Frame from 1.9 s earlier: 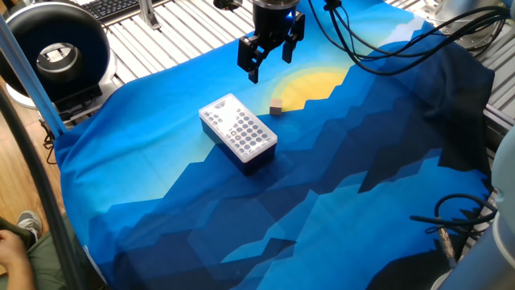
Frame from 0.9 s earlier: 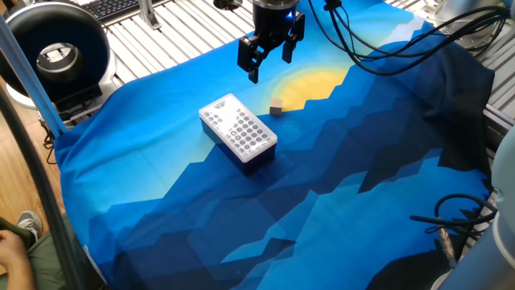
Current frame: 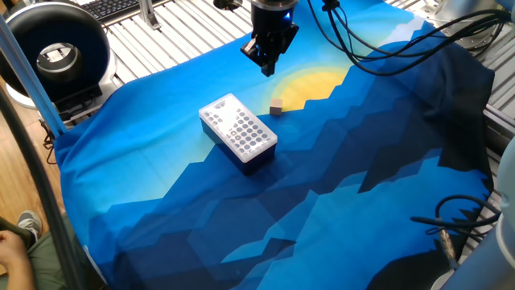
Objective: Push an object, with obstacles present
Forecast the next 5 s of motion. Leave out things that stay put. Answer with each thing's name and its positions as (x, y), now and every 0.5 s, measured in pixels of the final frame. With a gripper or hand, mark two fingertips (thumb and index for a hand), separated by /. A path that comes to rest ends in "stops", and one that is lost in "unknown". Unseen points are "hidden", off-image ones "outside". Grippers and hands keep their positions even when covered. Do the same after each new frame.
gripper: (266, 73)/(266, 73) (269, 77)/(269, 76) (270, 82)/(270, 82) (272, 85)/(272, 85) (286, 86)/(286, 86) (290, 85)/(290, 85) (287, 91)/(287, 91) (295, 100)/(295, 100) (287, 110)/(288, 110) (284, 115)/(284, 114) (279, 115)/(279, 115)

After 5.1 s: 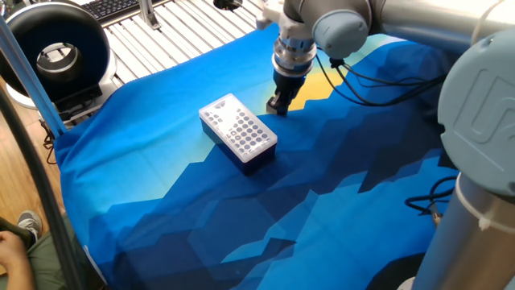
small wooden cube: (273, 106) (269, 104) (267, 102) (263, 100) (254, 94) (250, 90) (250, 87) (249, 86) (243, 90) (234, 94) (222, 100)
gripper: (279, 115)/(279, 115) (275, 110)/(275, 110) (274, 109)/(274, 109) (269, 107)/(269, 107) (258, 103)/(259, 102) (250, 96)/(250, 96) (263, 82)/(264, 82) (262, 78)/(262, 77) (250, 86)/(250, 86) (238, 91)/(239, 91) (227, 96)/(227, 96)

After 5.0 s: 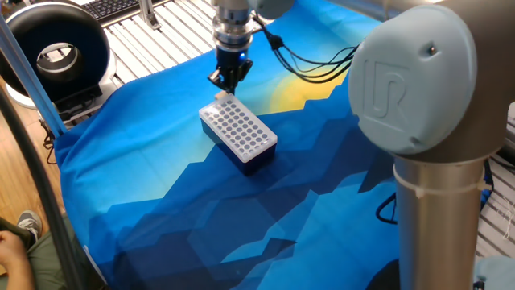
small wooden cube: (222, 100) (210, 106) (197, 113) (191, 117) (184, 122) (183, 123) (183, 123) (183, 123) (182, 123) (178, 123) (176, 123)
gripper: (226, 96)/(226, 96) (215, 101)/(216, 100) (203, 108)/(204, 108) (195, 115)/(195, 115) (190, 122)/(191, 122) (191, 122)/(191, 122) (203, 118)/(203, 118) (200, 124)/(200, 124) (192, 126)/(193, 126) (183, 129)/(183, 129) (189, 126)/(189, 125)

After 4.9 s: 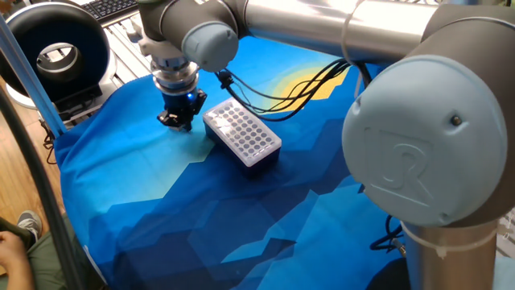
small wooden cube: (176, 123) (176, 123) (175, 122) (173, 121) (171, 120) (172, 122) (173, 123) (174, 125) (181, 132) (185, 136) (186, 136)
blue box with clear lid and holes: (242, 137) (242, 137) (242, 137) (242, 137) (243, 106) (236, 100) (230, 94) (223, 88) stops
human hand on the right: (0, 239)/(2, 231) (0, 239)/(2, 231) (0, 239)/(2, 231) (187, 184)/(212, 173) (229, 121)/(251, 110) (209, 136)/(229, 125) (189, 151)/(207, 140) (169, 166)/(185, 155) (169, 167)/(185, 157) (172, 168)/(188, 161) (173, 168)/(188, 162)
gripper: (185, 128)/(186, 128) (191, 121)/(191, 120) (188, 120)/(189, 120) (182, 117)/(182, 117) (178, 113)/(178, 112) (164, 108)/(164, 108) (159, 112)/(159, 112) (165, 119)/(165, 119) (172, 127)/(173, 127) (178, 131)/(178, 131) (184, 116)/(185, 115)

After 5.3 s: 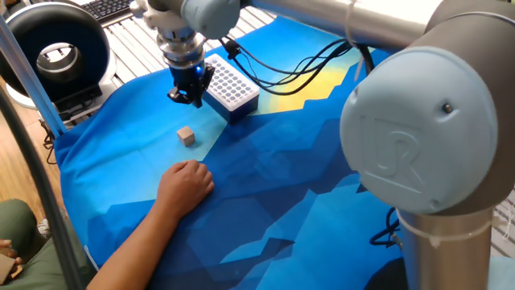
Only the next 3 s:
human hand on the right: (173, 168)/(188, 162) (173, 168)/(188, 162) (173, 168)/(188, 162) (173, 164)/(188, 157) (173, 154)/(188, 144) (174, 143)/(187, 132) (174, 137)/(187, 124)
human hand on the left: (10, 243)/(19, 261) (8, 241)/(18, 259) (6, 238)/(15, 257) (5, 237)/(12, 255) stops
gripper: (195, 106)/(195, 105) (184, 106)/(184, 106) (185, 92)/(185, 91) (211, 70)/(212, 70) (220, 71)/(220, 71) (219, 74)/(219, 74) (221, 77)/(221, 77)

